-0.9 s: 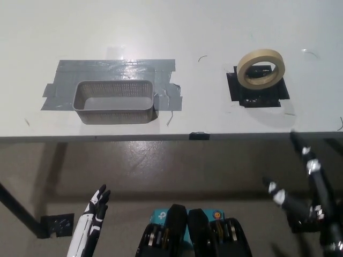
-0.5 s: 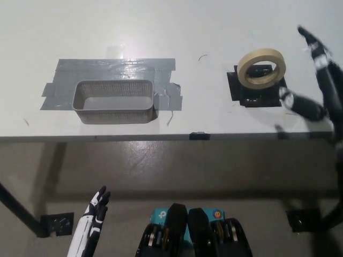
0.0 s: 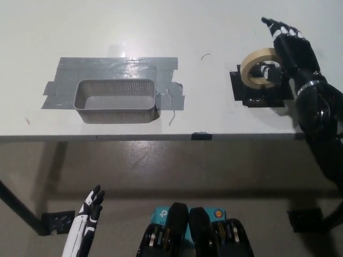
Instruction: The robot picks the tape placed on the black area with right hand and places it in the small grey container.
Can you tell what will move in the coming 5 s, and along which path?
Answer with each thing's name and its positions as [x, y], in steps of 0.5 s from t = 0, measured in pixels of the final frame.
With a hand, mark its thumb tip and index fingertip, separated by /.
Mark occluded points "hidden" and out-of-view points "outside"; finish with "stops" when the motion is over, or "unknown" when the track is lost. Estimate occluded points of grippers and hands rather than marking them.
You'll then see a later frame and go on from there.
beige masking tape roll: [262, 69] [262, 69] [262, 69] [255, 64] [220, 42] [174, 42] [129, 70] [116, 84] [115, 87] [118, 90] [118, 90]
left robot hand: [100, 206]/[99, 186] [99, 204]/[97, 183] [99, 205]/[97, 184] [100, 205]/[98, 184] [102, 201]/[101, 180] [106, 198]/[106, 178] [114, 196]/[114, 175] [120, 195]/[121, 173] [122, 197]/[123, 174] [121, 201]/[122, 178] [120, 202]/[120, 180]
right robot hand: [256, 68]/[263, 19] [266, 75]/[263, 32] [268, 73]/[269, 40] [265, 62]/[268, 44] [227, 38]/[225, 19] [176, 35]/[168, 15] [128, 62]/[112, 38] [119, 81]/[102, 50] [125, 87]/[112, 44] [122, 72]/[116, 10] [162, 83]/[171, 20]

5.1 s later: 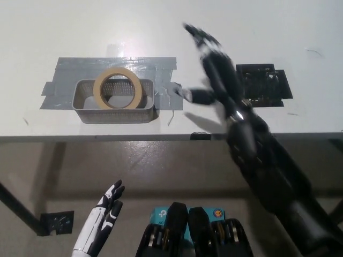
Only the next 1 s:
left robot hand: [120, 202]/[120, 180] [119, 191]/[119, 171] [111, 193]/[110, 172]
right robot hand: [173, 87]/[184, 25] [225, 179]/[254, 121] [232, 208]/[263, 160]

